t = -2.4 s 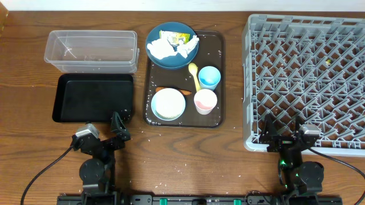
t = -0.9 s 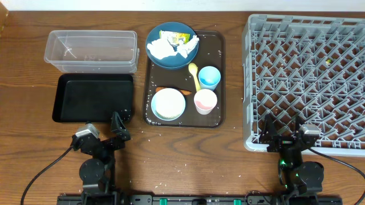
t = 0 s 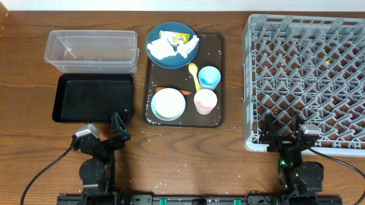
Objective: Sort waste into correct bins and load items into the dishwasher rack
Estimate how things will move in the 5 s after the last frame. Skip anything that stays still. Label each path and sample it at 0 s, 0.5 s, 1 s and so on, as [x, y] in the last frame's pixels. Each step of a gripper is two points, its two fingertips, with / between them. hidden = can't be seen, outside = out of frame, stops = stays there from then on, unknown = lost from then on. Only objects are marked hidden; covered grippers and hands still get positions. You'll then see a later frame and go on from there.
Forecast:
robot's left gripper: [90, 124]/[114, 113] [90, 124]/[114, 113] [90, 124]/[114, 113] [90, 124]/[114, 113] [99, 114]/[124, 110] [92, 79]/[123, 80] [129, 21]/[161, 18] [155, 30]/[180, 28] [160, 41]/[182, 34] [161, 47]/[182, 40] [170, 47]/[170, 47]
robot's right gripper: [267, 115]/[296, 117] [267, 115]/[296, 117] [267, 115]/[296, 117] [271, 113]/[300, 115] [268, 112]/[299, 107] [272, 100]/[310, 89] [260, 79]/[293, 69] [254, 90]/[285, 82] [253, 90]/[283, 83] stops

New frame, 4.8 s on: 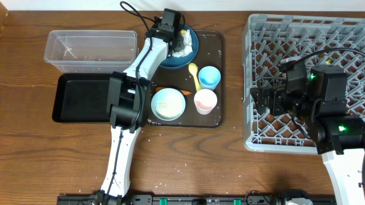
crumpled white napkin: [176, 46] [175, 49] [163, 37] [120, 40] [103, 59] stops
yellow snack wrapper: [173, 35] [173, 37] [172, 49] [172, 49] [172, 49] [172, 49] [173, 49] [177, 50] [180, 50] [156, 31] [121, 43]
robot's left gripper: [169, 46]/[172, 45] [167, 44]/[168, 44] [150, 30]/[151, 30] [96, 30]/[96, 30] [85, 47]/[104, 34] [147, 34]/[170, 26] [158, 57]/[176, 46] [166, 54]/[169, 53] [168, 42]/[168, 41] [150, 26]/[151, 26] [95, 41]/[99, 38]

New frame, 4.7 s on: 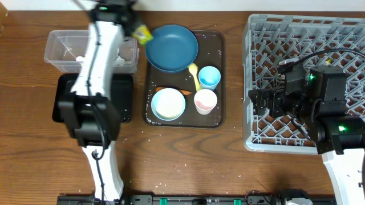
yellow snack wrapper: [139, 31] [109, 50] [103, 47] [99, 44] stops
pink cup: [205, 101] [205, 101] [205, 101] [205, 101] [206, 102] [206, 102] [198, 84] [205, 75] [204, 71] [202, 69] [219, 67]
robot's left gripper: [120, 29]/[121, 29] [92, 53]/[106, 41] [107, 56]/[126, 45] [162, 90]/[181, 89] [190, 96]/[208, 97] [195, 102]/[196, 102] [187, 86]/[188, 85] [195, 78]/[195, 78] [195, 74]/[195, 74] stops
robot's right gripper: [249, 92]/[278, 86] [249, 92]/[278, 86] [249, 92]/[278, 86] [249, 92]/[278, 86] [249, 93]/[278, 86] [249, 93]/[278, 86] [240, 86]/[266, 77] [211, 90]/[223, 68] [202, 93]/[210, 70] [201, 87]/[209, 62] [206, 81]/[211, 64]

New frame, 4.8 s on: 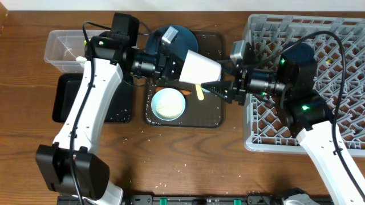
pink cup: [200, 68] [247, 64] [280, 74] [282, 98] [269, 109] [266, 115] stops
light blue cup: [209, 79] [209, 79] [209, 79] [209, 79] [209, 79] [209, 79] [209, 78] [209, 73] [208, 68] [198, 59] [204, 61]
robot's left gripper: [195, 75]/[196, 73] [189, 78]/[194, 74] [167, 77]/[177, 75] [150, 76]/[160, 74] [146, 75]/[158, 74] [150, 71]/[167, 69] [189, 68]/[208, 69] [195, 76]/[202, 76] [199, 68]/[200, 68] [191, 61]/[191, 60] [208, 67]/[208, 67]
robot's right gripper: [203, 83]/[208, 66] [242, 65]/[252, 55] [281, 85]/[296, 89] [279, 97]/[296, 101] [266, 106]/[283, 110] [262, 102]/[289, 106] [265, 87]/[294, 91] [265, 86]/[294, 90] [264, 82]/[292, 86] [229, 63]/[245, 52] [213, 74]/[217, 52]

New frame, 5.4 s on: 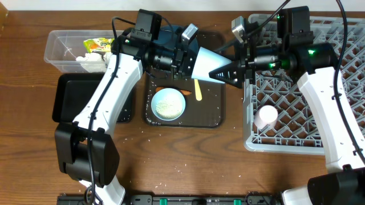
light blue cup: [210, 66] [214, 63] [229, 61] [284, 72] [311, 104] [304, 109] [297, 114] stops
robot's left gripper: [213, 70]/[213, 70] [212, 70]/[212, 69] [211, 68]/[213, 65] [194, 69]/[200, 67] [169, 73]/[178, 71] [166, 74]/[175, 73] [166, 74]/[175, 73] [167, 82]/[177, 81] [182, 104]/[194, 105] [178, 108]/[186, 108] [180, 109]/[182, 109]
robot's right gripper: [210, 74]/[212, 56] [210, 73]/[212, 61] [229, 63]/[233, 54] [283, 78]/[298, 83] [306, 102]/[325, 109] [295, 104]/[316, 112] [289, 101]/[314, 111] [278, 60]/[309, 66] [273, 59]/[304, 64] stops

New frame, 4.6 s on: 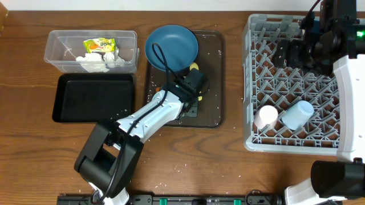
light blue bowl: [168, 104] hidden hidden hidden [121, 91] [112, 87] [112, 84] [104, 83] [104, 85] [113, 85] [131, 89]
white rice: hidden hidden hidden hidden [120, 94] [108, 99] [110, 106] stops
robot's left gripper: [178, 108]/[185, 108] [180, 108]/[181, 108] [178, 108]/[179, 108] [163, 88]/[163, 88] [123, 80]/[124, 80] [115, 80]/[115, 80] [104, 76]/[104, 75] [98, 75]/[98, 74] [97, 77]/[97, 77] [95, 78]/[95, 77] [134, 80]/[135, 80]

